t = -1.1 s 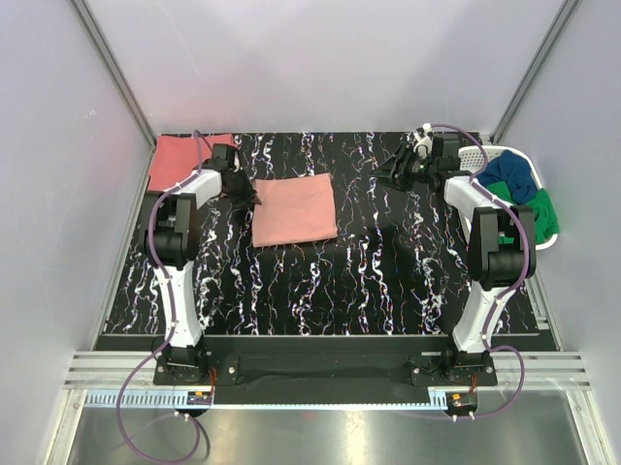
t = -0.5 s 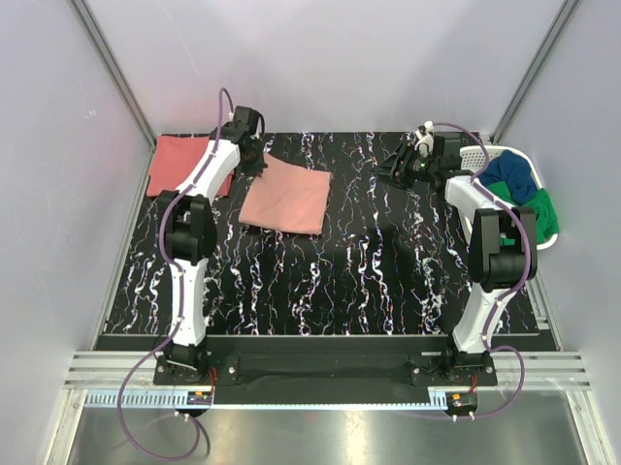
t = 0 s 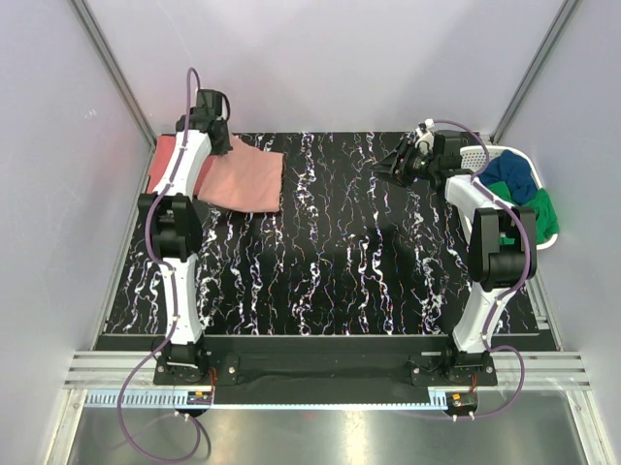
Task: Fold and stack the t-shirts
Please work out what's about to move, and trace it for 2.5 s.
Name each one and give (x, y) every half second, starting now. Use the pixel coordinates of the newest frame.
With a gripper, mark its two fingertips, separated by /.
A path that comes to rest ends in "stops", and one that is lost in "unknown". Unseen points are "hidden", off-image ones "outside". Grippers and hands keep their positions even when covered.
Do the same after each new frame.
folded pink t-shirt: (243, 178) (219, 166) (199, 160) (194, 166) stops
robot's left gripper: (221, 153)/(221, 153) (201, 140)/(201, 140) (161, 135)/(162, 134) (153, 145)/(172, 140) (224, 143)/(253, 139) (268, 194)/(293, 198)
robot's right gripper: (370, 169)/(377, 175) (370, 165)/(377, 171) (368, 162)/(375, 168) (367, 170)/(375, 177) (369, 164)/(385, 178) (385, 191)/(406, 201)

